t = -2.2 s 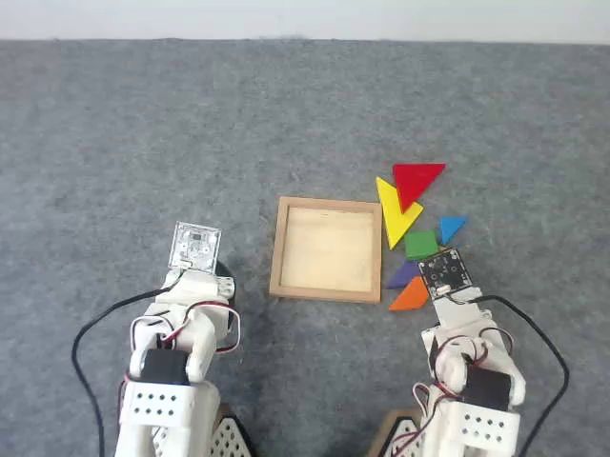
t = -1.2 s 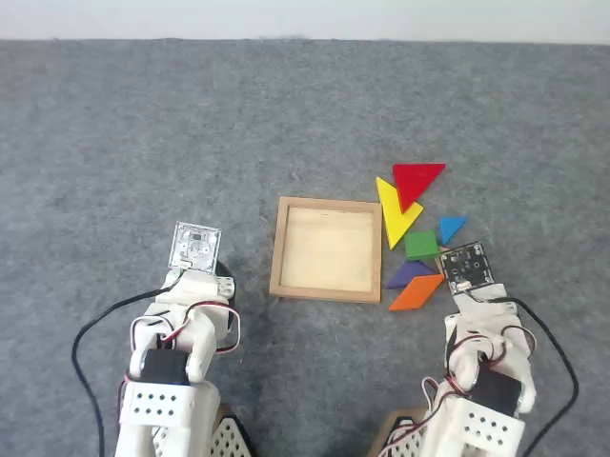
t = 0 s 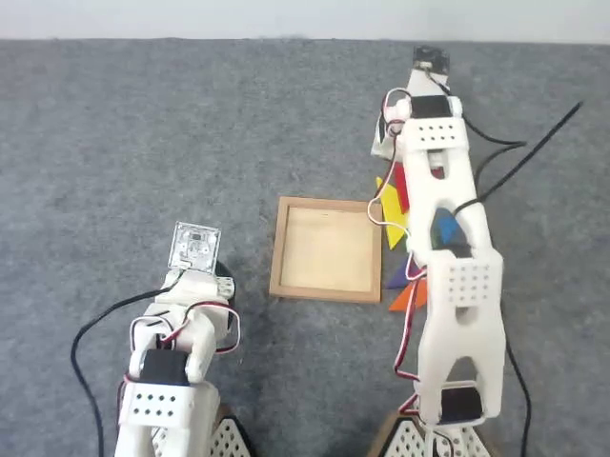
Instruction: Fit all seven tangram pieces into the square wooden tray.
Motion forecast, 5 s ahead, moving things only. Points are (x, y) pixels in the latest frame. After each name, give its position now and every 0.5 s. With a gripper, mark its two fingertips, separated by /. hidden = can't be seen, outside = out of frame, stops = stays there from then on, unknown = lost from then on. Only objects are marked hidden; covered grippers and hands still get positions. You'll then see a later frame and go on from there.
red triangle: (415, 182) (417, 182) (419, 182) (422, 183) (423, 185) (422, 186) (421, 188) (424, 193) (428, 198) (433, 204) (438, 207)
yellow triangle: (396, 211) (396, 211) (396, 211) (396, 211) (397, 214) (399, 217) (400, 221) (401, 223) stops
blue triangle: (451, 228) (451, 228) (451, 228) (451, 228) (451, 228) (452, 228) (453, 228) (456, 230) (459, 231) (463, 232) (466, 232)
green square: (420, 245) (420, 245) (420, 245) (420, 245) (422, 245) (425, 245) (428, 246) (430, 246) stops
right gripper: (400, 160)/(434, 160) (401, 171)/(436, 173) (401, 175)/(437, 178) (407, 174)/(441, 179) (408, 177)/(441, 179) (403, 184)/(437, 180) (398, 191)/(432, 181) (402, 195)/(435, 183) (408, 198)/(440, 185) (414, 201)/(445, 188) (421, 206)/(448, 189)

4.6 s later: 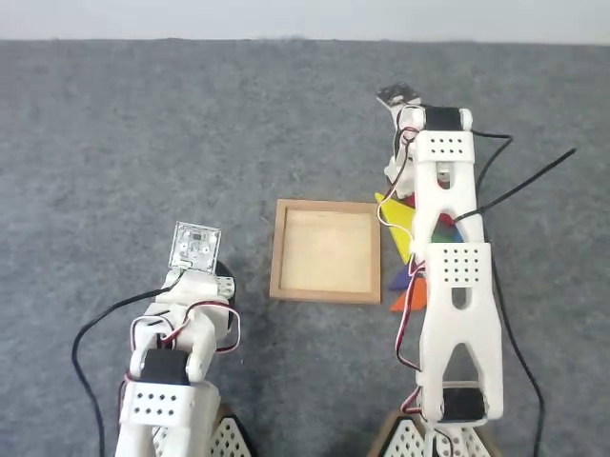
red triangle: (434, 205) (438, 208) (459, 208) (471, 209) (481, 211) (484, 211) (484, 211) (481, 212) (473, 212) stops
blue triangle: (463, 232) (466, 232) (475, 231) (483, 233) (488, 235) (490, 236) (490, 236) (486, 237) (479, 237) stops
right gripper: (416, 202)/(446, 189) (422, 208)/(448, 189) (445, 202)/(475, 190) (456, 208)/(486, 194) (464, 221)/(494, 203) (466, 224)/(494, 204) (467, 221)/(495, 201) (468, 215)/(497, 197) (450, 205)/(482, 190) (426, 195)/(465, 189) (436, 198)/(475, 194)

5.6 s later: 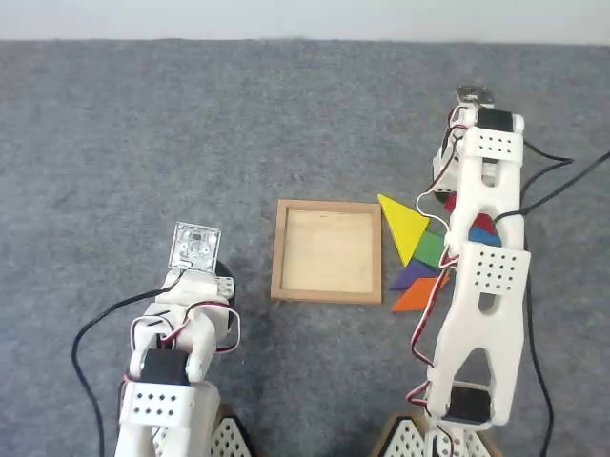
red triangle: (471, 213) (468, 213) (468, 213) (468, 213) (468, 213) (468, 213) (468, 213) (473, 214) (477, 214) (470, 207) (426, 189)
right gripper: (449, 202)/(488, 202) (442, 213)/(479, 202) (445, 215)/(482, 202) (447, 209)/(484, 197) (446, 207)/(482, 195) (446, 214)/(482, 200) (448, 214)/(481, 195) (455, 222)/(485, 201) (462, 220)/(486, 203) (457, 212)/(479, 196) (414, 195)/(435, 179)

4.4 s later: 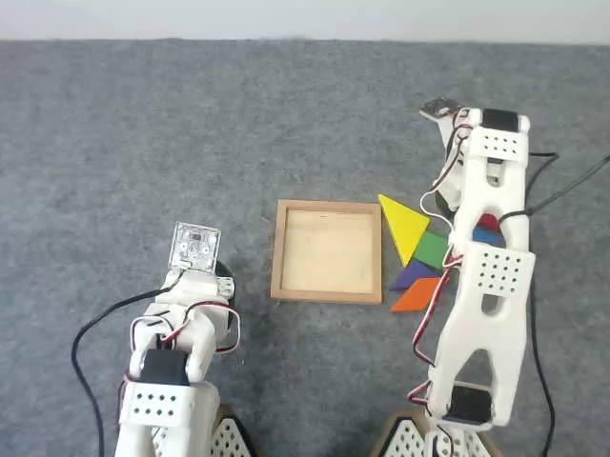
red triangle: (478, 214) (448, 188) (366, 194) (343, 211) (332, 217) stops
square wooden tray: (328, 251) (328, 251) (328, 251) (328, 251) (327, 248) (327, 242) stops
right gripper: (465, 219)/(487, 203) (435, 192)/(457, 178) (356, 203)/(372, 183) (336, 223)/(345, 199) (327, 232)/(334, 204) (324, 233)/(330, 203) (364, 211)/(384, 183) (390, 226)/(417, 204) (394, 241)/(421, 220) stops

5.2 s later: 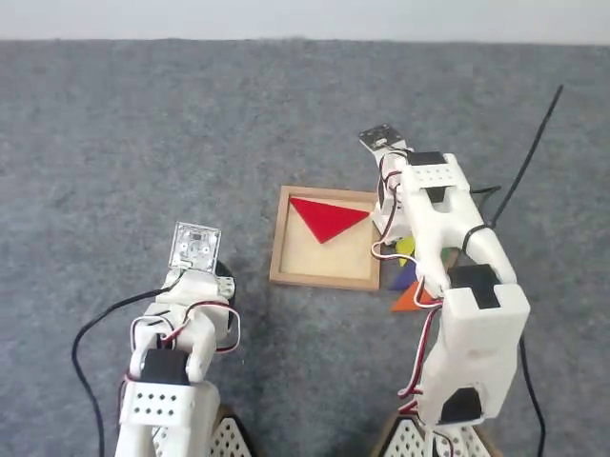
yellow triangle: (406, 227) (412, 225) (412, 225) (412, 225) (412, 225) (412, 225) (412, 224) (413, 223) (415, 221) (417, 219) (420, 217)
right gripper: (394, 237)/(422, 219) (401, 230)/(429, 215) (401, 228)/(429, 213) (398, 230)/(426, 214) (398, 230)/(427, 215) (400, 228)/(431, 215) (398, 226)/(428, 215) (396, 225)/(426, 214) (399, 222)/(428, 211) (402, 219)/(432, 208) (406, 216)/(436, 204)

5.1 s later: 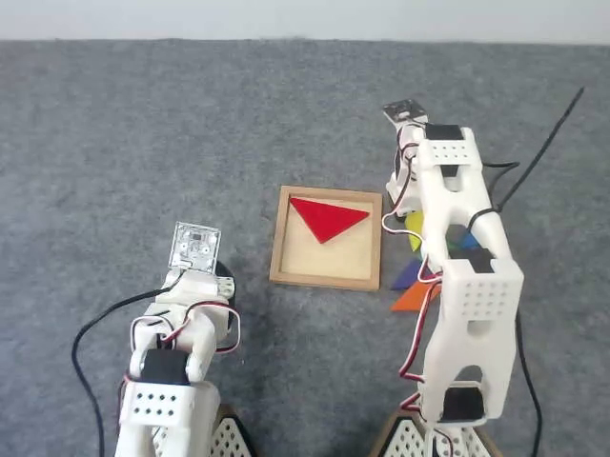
right gripper: (407, 215)/(437, 204) (406, 219)/(436, 207) (405, 223)/(435, 210) (404, 226)/(435, 211) (405, 220)/(434, 206) (406, 215)/(434, 200) (406, 213)/(433, 197) (403, 219)/(430, 203) (400, 221)/(429, 206) (397, 222)/(428, 210) (395, 224)/(428, 212)

